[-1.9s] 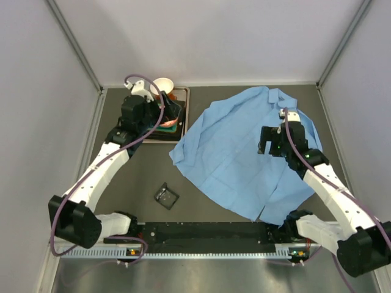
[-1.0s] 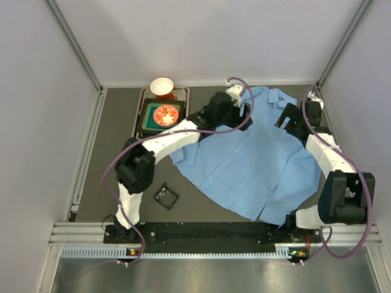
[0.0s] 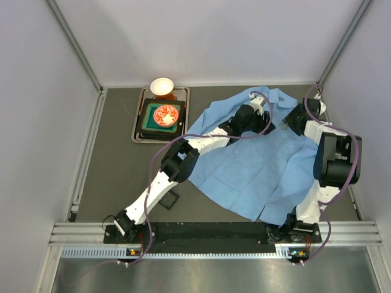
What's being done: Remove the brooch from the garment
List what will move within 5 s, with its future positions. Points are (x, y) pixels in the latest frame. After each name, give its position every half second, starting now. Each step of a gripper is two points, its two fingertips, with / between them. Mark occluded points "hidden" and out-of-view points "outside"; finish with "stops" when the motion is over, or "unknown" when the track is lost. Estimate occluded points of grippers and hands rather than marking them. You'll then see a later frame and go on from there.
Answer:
robot's left gripper: (268, 125)/(275, 127) (267, 129)/(273, 131) (267, 131)/(273, 133) (267, 132)/(273, 135) (268, 133)/(274, 135) (276, 119)/(281, 120) (270, 130)/(273, 130) (262, 131)/(265, 130) (258, 132)/(261, 131) (256, 138)/(265, 140) (261, 144)/(271, 149)
robot's right gripper: (285, 121)/(292, 128) (283, 122)/(289, 129) (279, 118)/(285, 126) (278, 116)/(284, 124) (280, 114)/(286, 123) (287, 114)/(296, 119) (280, 128)/(290, 127) (277, 124)/(286, 123) (280, 125)/(290, 126) (298, 132)/(310, 139) (309, 142)/(321, 150)

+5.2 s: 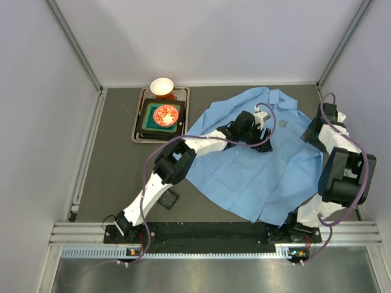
robot's left gripper: (262, 145)/(272, 150) (260, 144)/(270, 150) (261, 143)/(270, 149) (257, 164)/(265, 170) (252, 190)/(258, 197) (247, 210)/(255, 221) (249, 211)/(253, 217) (249, 211)/(249, 211) (232, 213)/(232, 213) (222, 209)/(222, 209) (231, 194)/(236, 198)
robot's right gripper: (308, 143)/(321, 150) (309, 146)/(317, 151) (307, 144)/(316, 150) (301, 128)/(304, 131) (293, 134)/(297, 137) (291, 138)/(295, 141) (291, 137)/(295, 141) (291, 137)/(296, 141) (293, 144)/(299, 148) (304, 140)/(317, 148) (314, 133)/(324, 138)

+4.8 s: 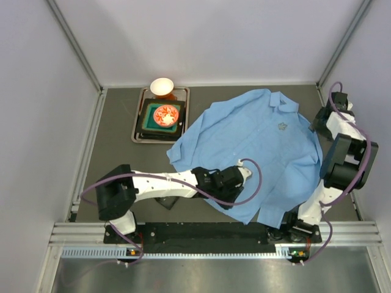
light blue shirt: (251, 154) (252, 156) (254, 159) (258, 163) stops
small silver flower brooch: (282, 126) (284, 128) (290, 135) (299, 145) (300, 148) (300, 148) (300, 147) (296, 147) stops
robot's left gripper: (229, 204)/(231, 206) (232, 183)/(237, 188) (236, 181)/(240, 185) (264, 159)/(268, 162) (287, 144)/(291, 147) (285, 136)/(288, 137) (284, 144)/(286, 146) (281, 147)/(284, 149) (281, 144)/(284, 146) (295, 144)/(297, 146) (289, 146)/(290, 147)
robot's right gripper: (314, 133)/(327, 139) (317, 140)/(321, 143) (332, 165)/(332, 165) (337, 161)/(344, 167) (312, 145)/(321, 152) (300, 146)/(306, 151) (300, 143)/(307, 149) (293, 142)/(298, 146) (289, 141)/(295, 146) (298, 143)/(304, 149) (291, 147)/(296, 154)

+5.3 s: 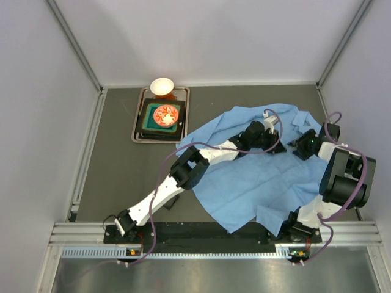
robot's right gripper: (288, 144)/(293, 151) (290, 142)/(294, 150) (294, 139)/(298, 146) (299, 139)/(302, 146) (295, 138)/(302, 143) (295, 147)/(304, 149) (298, 148)/(305, 149) (303, 150)/(311, 153) (306, 152)/(313, 156) (302, 149)/(308, 154) (294, 142)/(303, 146)

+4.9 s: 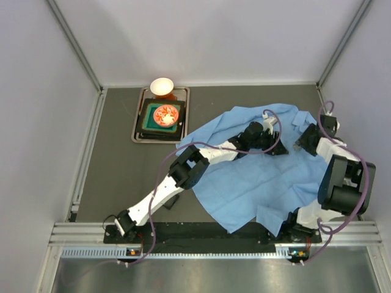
robot's right gripper: (298, 144)/(306, 149) (295, 146)/(303, 148) (291, 146)/(301, 148) (295, 146)/(303, 148) (302, 145)/(309, 148) (294, 147)/(302, 149) (294, 146)/(300, 148) (296, 146)/(301, 147) (300, 147)/(307, 150) (302, 150)/(308, 154) (306, 153)/(309, 156)

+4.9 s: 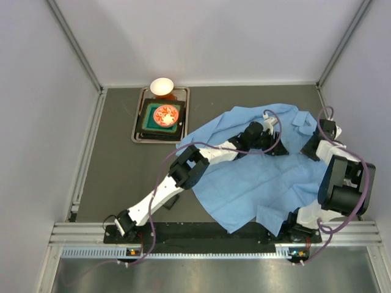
robot's right gripper: (306, 153)/(309, 156) (305, 148)/(308, 150) (301, 148)/(306, 151) (303, 148)/(307, 151) (304, 148)/(307, 150) (305, 147)/(305, 148) (304, 148)/(306, 149) (305, 149)/(306, 149) (304, 150)/(307, 152) stops

